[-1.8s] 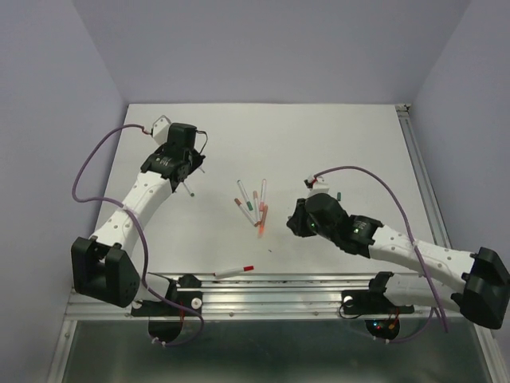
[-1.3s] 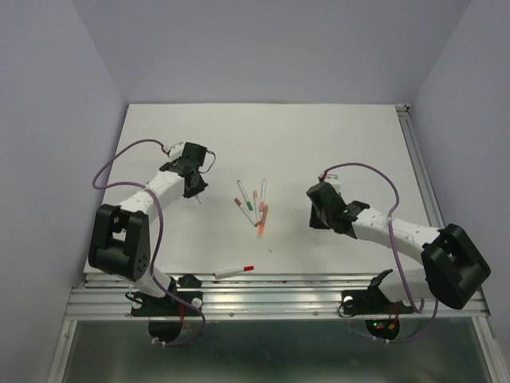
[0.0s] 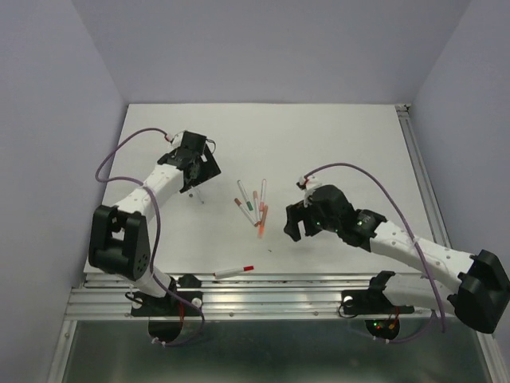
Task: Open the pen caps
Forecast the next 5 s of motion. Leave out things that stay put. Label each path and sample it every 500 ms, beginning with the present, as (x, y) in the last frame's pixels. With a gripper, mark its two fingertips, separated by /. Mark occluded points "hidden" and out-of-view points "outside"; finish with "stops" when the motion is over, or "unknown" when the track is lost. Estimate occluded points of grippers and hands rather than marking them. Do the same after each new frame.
white pen with red tip: (231, 272) (231, 272) (231, 272) (231, 272) hidden (235, 237) (244, 226) (247, 220) (249, 215) (248, 213) (241, 204)
red pen cap: (249, 268) (249, 268) hidden hidden hidden hidden (253, 242) (255, 237) (257, 233) hidden hidden
robot's left gripper: (191, 186)/(214, 175) (206, 215)/(230, 203) (197, 223)/(220, 209) (193, 226)/(215, 211) (194, 226)/(216, 212) (208, 214)/(229, 203) (235, 202)/(250, 197) (239, 203)/(250, 198) (249, 201)/(251, 200) (245, 196)/(247, 195) (244, 193)/(247, 191)
robot's right gripper: (283, 230)/(302, 220) (262, 260)/(273, 237) (229, 285)/(231, 259) (230, 272)/(231, 261) (229, 270)/(230, 266) (233, 241)/(236, 239) (240, 225)/(243, 223) (244, 215)/(247, 213) (246, 212)/(249, 211) (246, 226)/(260, 219) (248, 226)/(250, 225)

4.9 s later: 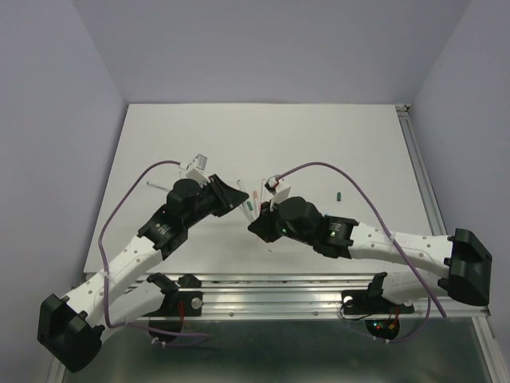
white pen with red tip: (246, 211) (227, 183) (218, 184) (210, 196) (207, 200) stops
orange highlighter: hidden (263, 220) (263, 220) (263, 220) (263, 220) (263, 220) (263, 220) (268, 221) (293, 224) (318, 226) (319, 226)
translucent orange cap: hidden (261, 232) (261, 232) (261, 232) (261, 232) (261, 232) (261, 232) (266, 233) (293, 236) (319, 239) (320, 239)
robot's left gripper: (244, 195)/(247, 194) (220, 165)/(223, 163) (205, 185)/(208, 183) (204, 190)/(207, 189) (200, 193)/(211, 188) (202, 183)/(219, 175) (202, 191)/(225, 180) (194, 201)/(216, 187) (194, 201)/(216, 188) (194, 201)/(216, 188) (201, 200)/(223, 187)
robot's right gripper: (250, 225)/(250, 225) (259, 248)/(260, 247) (302, 220)/(305, 220) (328, 218)/(330, 218) (326, 218)/(329, 219) (322, 218)/(331, 219) (284, 222)/(306, 215) (236, 221)/(256, 209) (242, 225)/(255, 217) (246, 221)/(248, 220) (244, 219)/(246, 217)

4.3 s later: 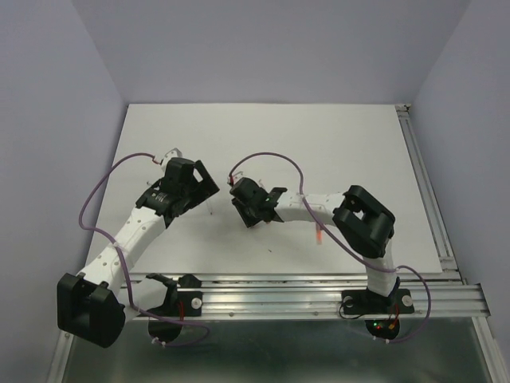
white pen with brown tip: hidden hidden (234, 214) (232, 212) (233, 212) (237, 214) (251, 226) (277, 236) (303, 220) (335, 212) (337, 211)
brown pen cap: hidden hidden (223, 200) (222, 198) (224, 196) hidden hidden hidden hidden hidden (312, 213)
robot's left gripper: (194, 201)/(216, 187) (196, 201)/(218, 188) (211, 198)/(230, 188) (222, 194)/(228, 191) (225, 192)/(228, 190) (231, 197)/(233, 195) (221, 181)/(224, 179) (195, 172)/(197, 170) (266, 202)/(269, 201) (312, 211)/(315, 211) (304, 213)/(323, 211)
robot's right gripper: (245, 221)/(250, 218) (245, 221)/(248, 219) (236, 220)/(238, 219) (233, 218)/(235, 217) (231, 218)/(238, 213) (228, 215)/(232, 212) (247, 228)/(249, 227) (261, 242)/(263, 241) (316, 199)/(319, 199) (338, 202)/(341, 202) (336, 204)/(339, 204)

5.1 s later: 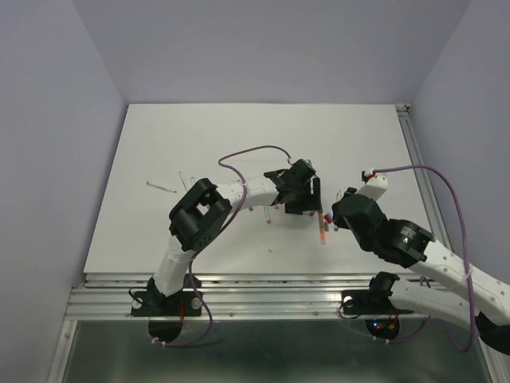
white pen with brown tip: (337, 211) (286, 209) (237, 204) (228, 204) (228, 205) (228, 205) (228, 205) (228, 205) (228, 205) (228, 205) hidden
brown pen cap: (312, 213) hidden hidden hidden (288, 195) stops
orange highlighter: (321, 226) (321, 226) (321, 226) (321, 226) (321, 226) hidden (321, 226) (321, 226) (317, 225) (312, 225) (302, 206)
translucent orange cap: (323, 239) (322, 239) (322, 239) (323, 239) (323, 239) hidden (322, 238) (322, 238) (318, 238) (312, 238) (302, 222)
robot's left gripper: (303, 212)/(322, 210) (223, 169)/(246, 156) (198, 201)/(220, 186) (201, 203)/(223, 188) (205, 201)/(227, 187) (213, 203)/(236, 191) (217, 202)/(239, 191) (219, 202)/(241, 191) (219, 202)/(241, 191) (224, 203)/(247, 194) (262, 216)/(279, 219)
robot's right gripper: (335, 204)/(338, 205) (293, 208)/(296, 208) (233, 202)/(235, 201) (219, 198)/(234, 197) (261, 206)/(287, 206) (302, 227)/(324, 231) (309, 222)/(328, 225) (309, 217)/(324, 219) (310, 217)/(320, 218) (312, 219)/(314, 219) (301, 194)/(303, 195)

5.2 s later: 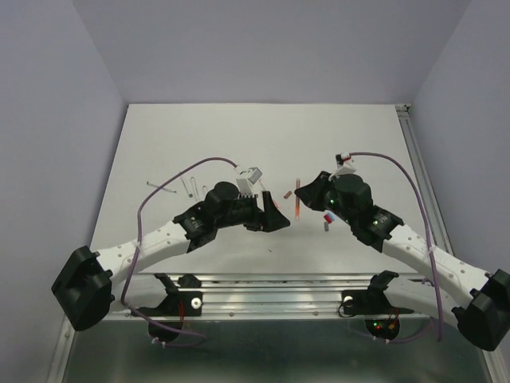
orange highlighter: (297, 197) (293, 193) (296, 192) (297, 184) (319, 159) (323, 170) (332, 178) (327, 185) (295, 194) (219, 208) (212, 201)
translucent orange cap: (297, 214) hidden (293, 208) hidden hidden hidden hidden hidden (311, 239) stops
robot's left gripper: (273, 219)/(289, 221) (288, 208)/(299, 209) (297, 207)/(299, 207) (296, 204)/(299, 204) (299, 253)/(301, 253) (302, 222)/(305, 222) (308, 225)/(313, 225) (302, 225)/(317, 225) (216, 185)/(239, 174) (188, 202)/(210, 187) (187, 203)/(210, 189)
robot's right gripper: (296, 189)/(298, 190) (292, 184)/(293, 185) (297, 183)/(298, 184) (295, 177)/(297, 178) (319, 151)/(320, 152) (324, 162)/(326, 163) (335, 170)/(337, 171) (338, 178)/(340, 179) (293, 190)/(295, 190) (213, 200)/(214, 200) (207, 194)/(209, 193)

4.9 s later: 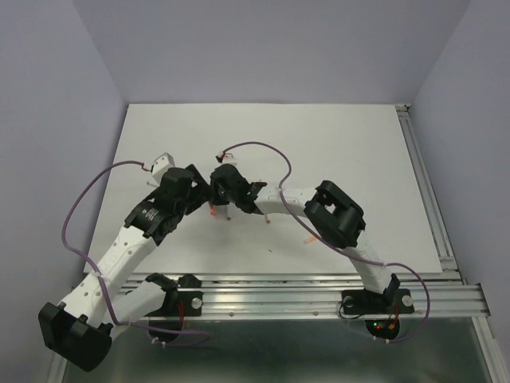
white pen with green cap: hidden hidden hidden (245, 195) (245, 195) (245, 195) (245, 195) (245, 195) (244, 196) (248, 196) (257, 192)
robot's left gripper: (188, 203)/(210, 188) (187, 203)/(210, 189) (188, 203)/(210, 189) (204, 199)/(226, 187) (213, 211)/(236, 202) (220, 211)/(240, 205) (229, 192)/(249, 187) (234, 194)/(250, 191) (243, 194)/(243, 194) (248, 189)/(248, 189) (264, 188)/(264, 188)
robot's right gripper: (207, 196)/(209, 196) (211, 195)/(213, 195) (201, 197)/(214, 196) (232, 186)/(256, 185) (293, 192)/(317, 200) (301, 201)/(325, 210) (302, 203)/(326, 211) (305, 203)/(330, 211) (306, 203)/(330, 211) (280, 217)/(301, 215) (262, 212)/(278, 209)

